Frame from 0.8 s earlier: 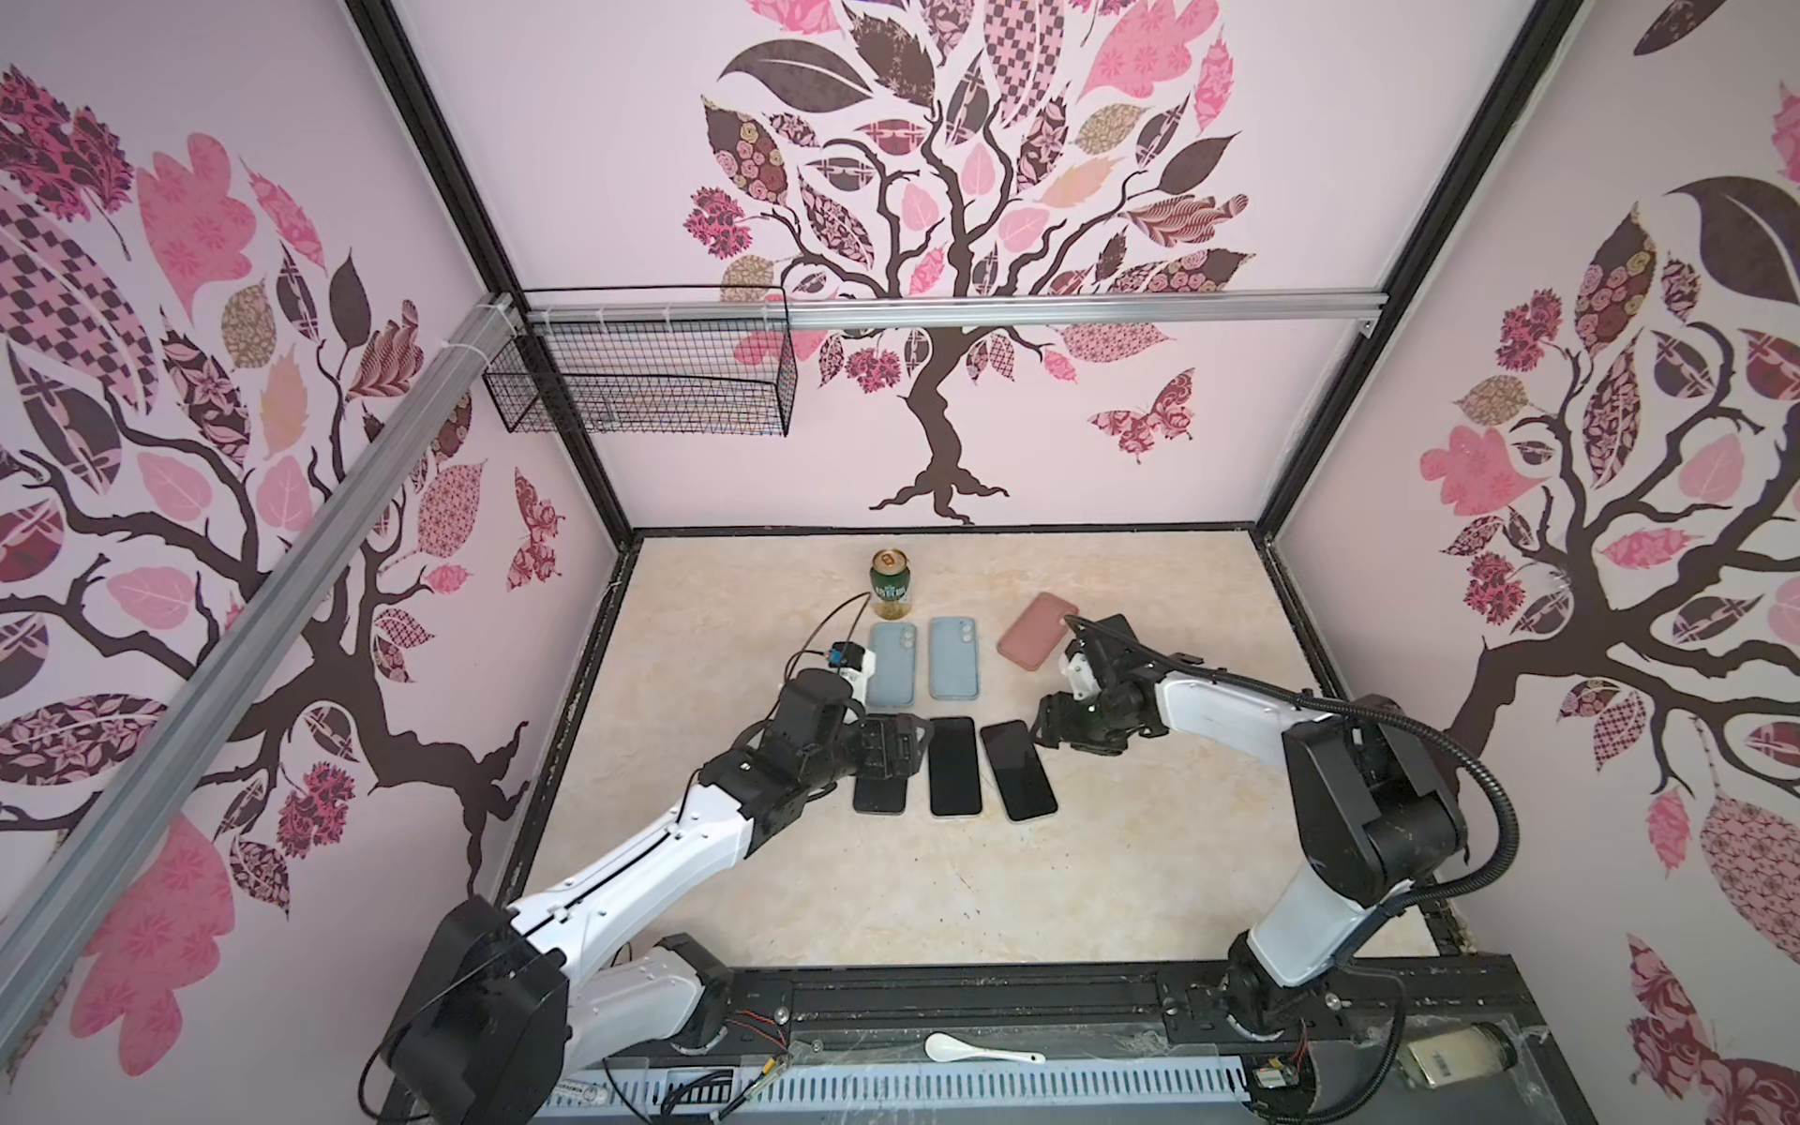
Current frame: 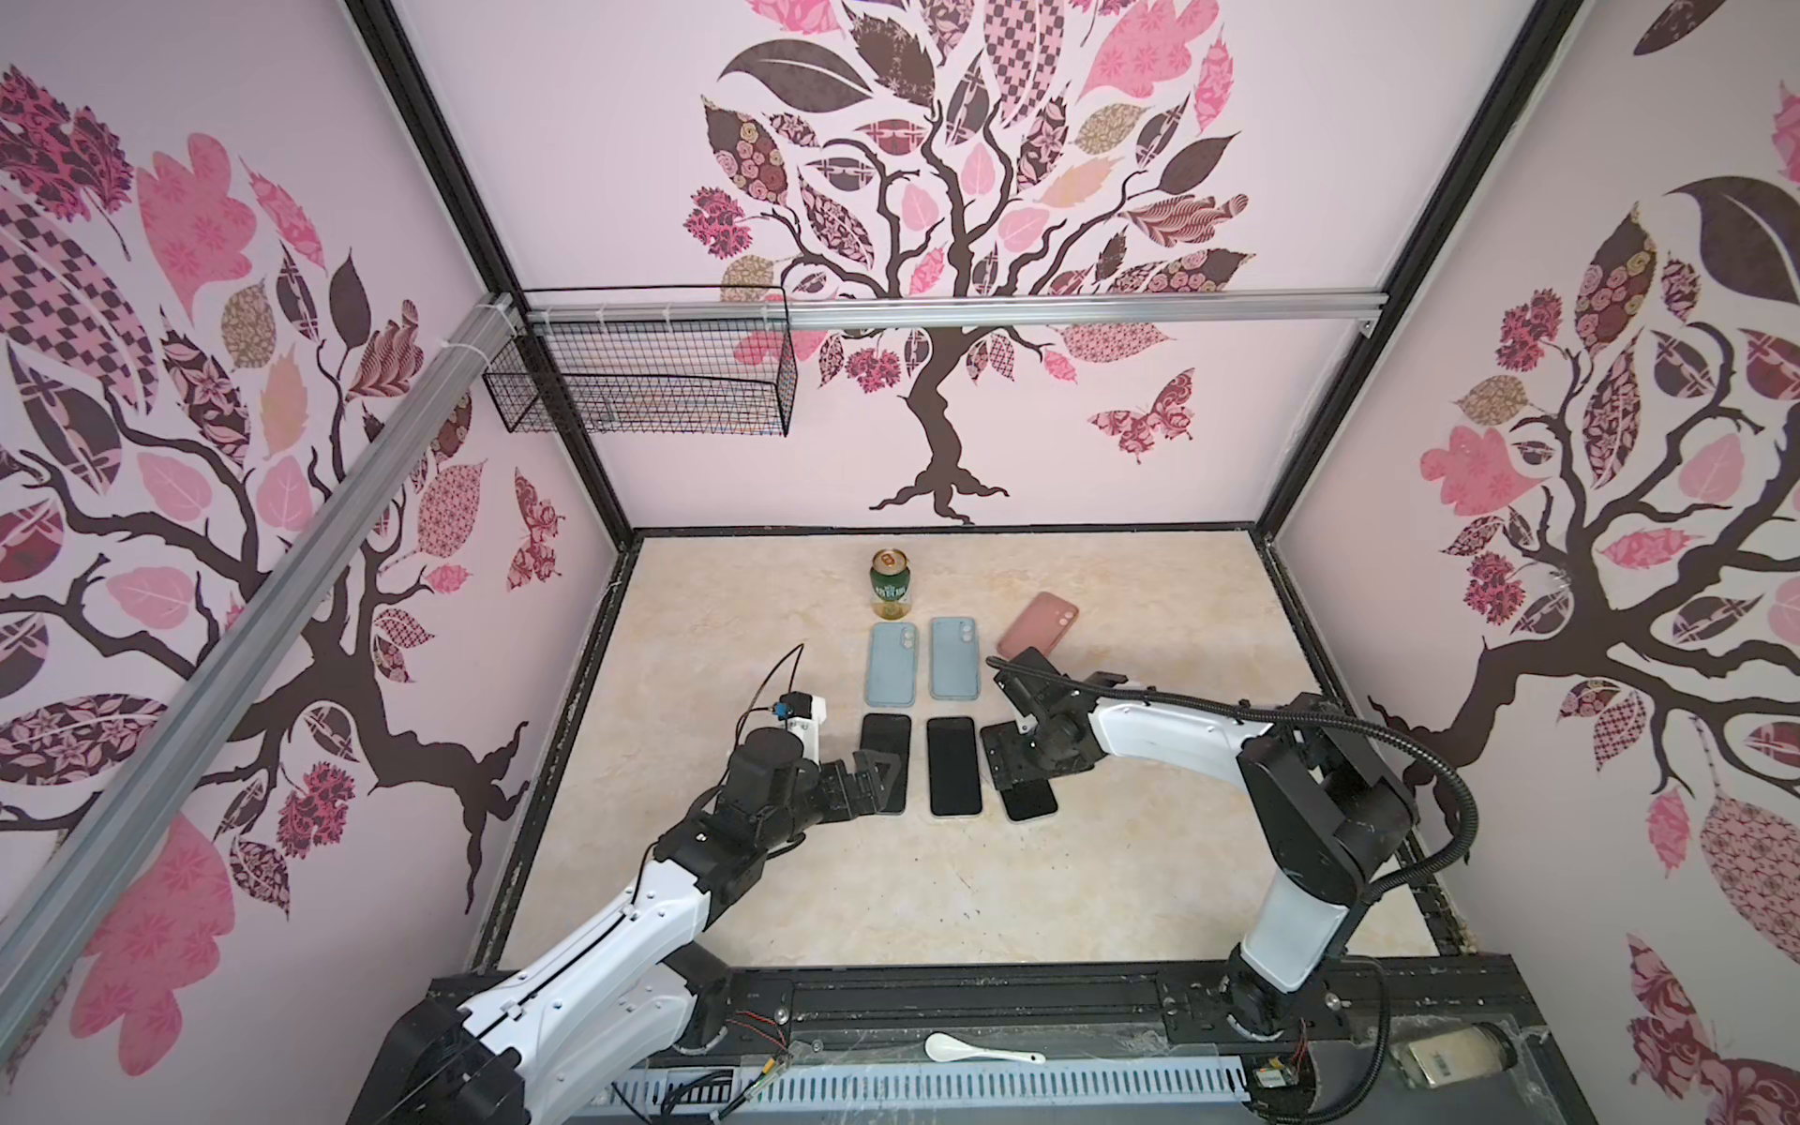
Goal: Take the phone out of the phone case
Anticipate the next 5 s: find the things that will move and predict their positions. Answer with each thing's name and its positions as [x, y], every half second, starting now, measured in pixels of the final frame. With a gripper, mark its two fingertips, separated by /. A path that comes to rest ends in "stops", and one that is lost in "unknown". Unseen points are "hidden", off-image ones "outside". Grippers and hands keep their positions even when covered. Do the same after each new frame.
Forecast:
robot's left gripper: [845, 771]/[899, 762] [853, 774]/[910, 773] [872, 771]/[931, 775] [874, 770]/[933, 775] [907, 721]/[966, 729] [942, 674]/[999, 682] [940, 668]/[994, 676] [939, 670]/[993, 677] [935, 665]/[990, 673] [927, 676]/[982, 684] [908, 667]/[968, 672]
robot's right gripper: [991, 774]/[1047, 760] [991, 772]/[1040, 759] [998, 762]/[1044, 756] [1000, 755]/[1052, 753] [1039, 699]/[1091, 710] [1045, 626]/[1079, 637] [1047, 640]/[1064, 644] [1052, 643]/[1057, 645] [1051, 646]/[1051, 646] [1039, 656]/[1039, 656] [1031, 660]/[1044, 660]

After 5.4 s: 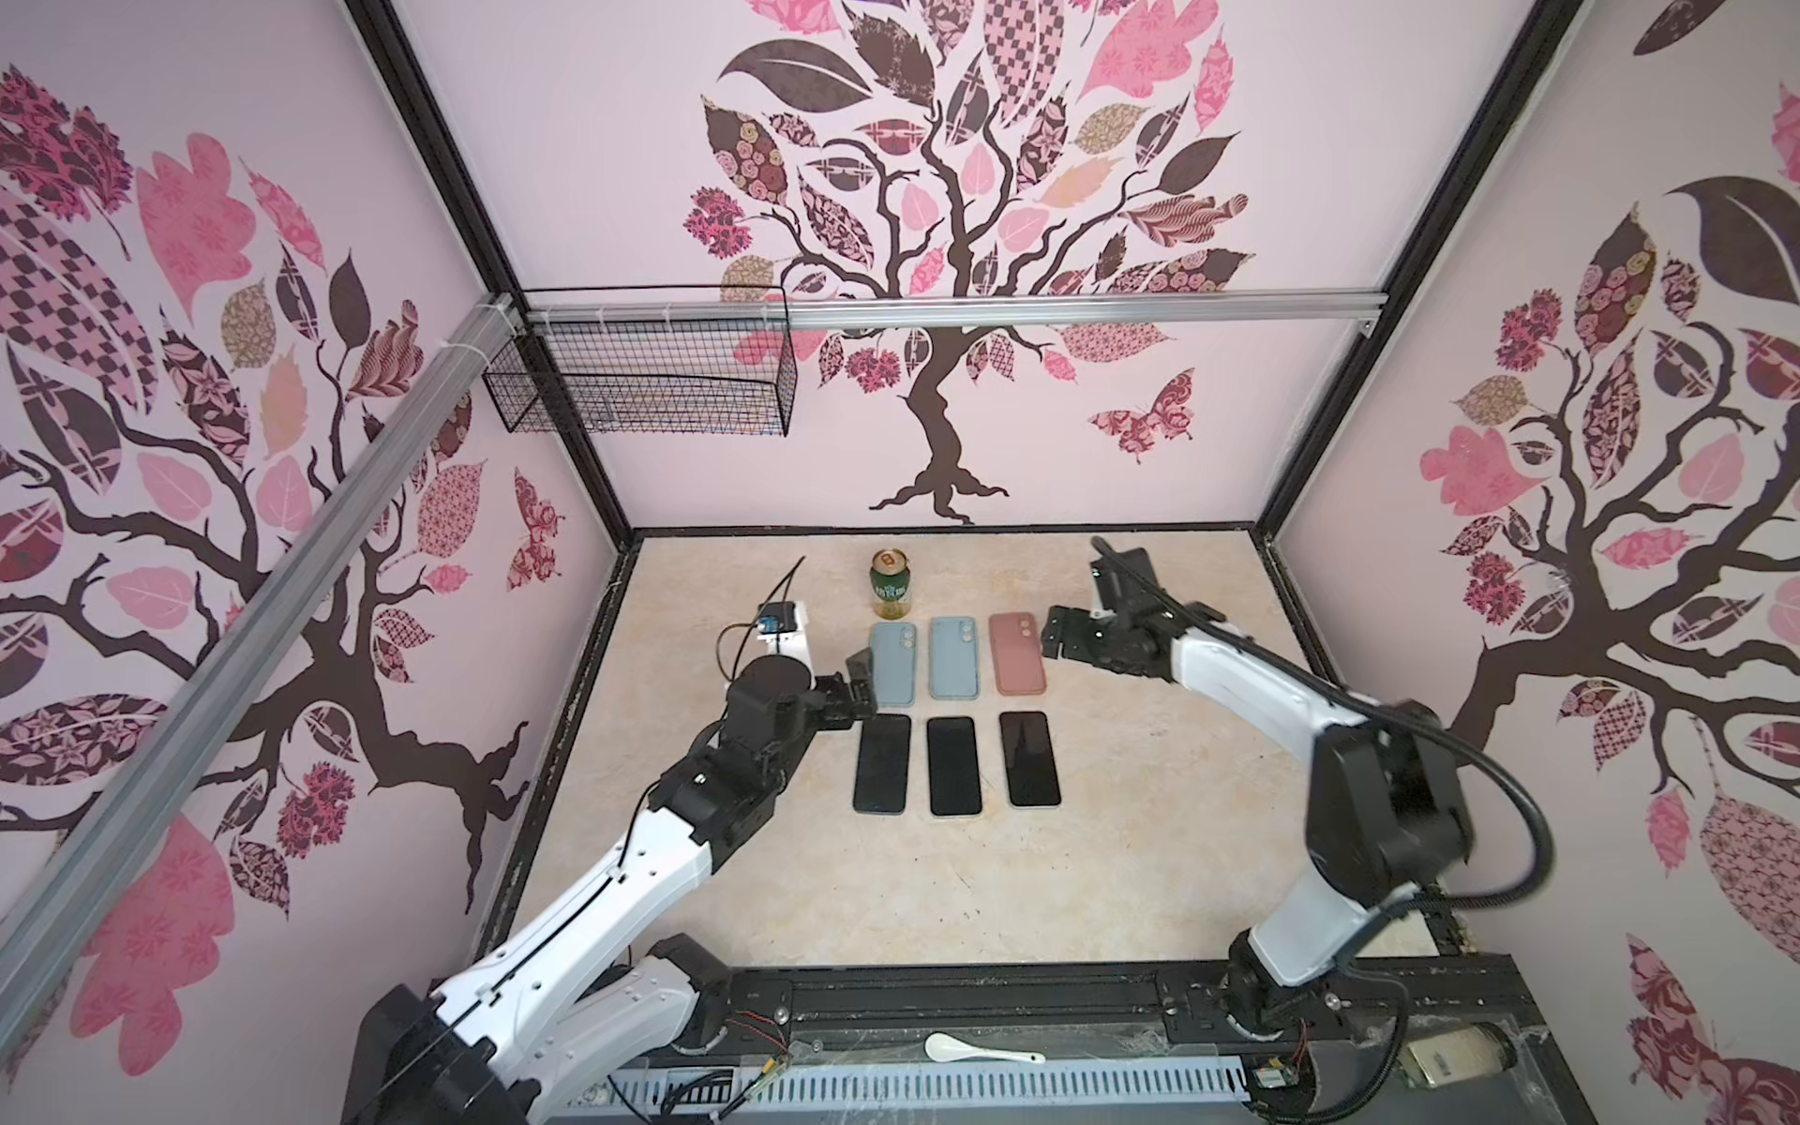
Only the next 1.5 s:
robot's left gripper: [799, 657]/[872, 653] [683, 702]/[760, 692] [675, 702]/[746, 695] [689, 680]/[755, 674]
robot's right gripper: [1043, 636]/[1100, 647] [1123, 655]/[1192, 662] [1132, 671]/[1200, 669] [1154, 667]/[1221, 672]

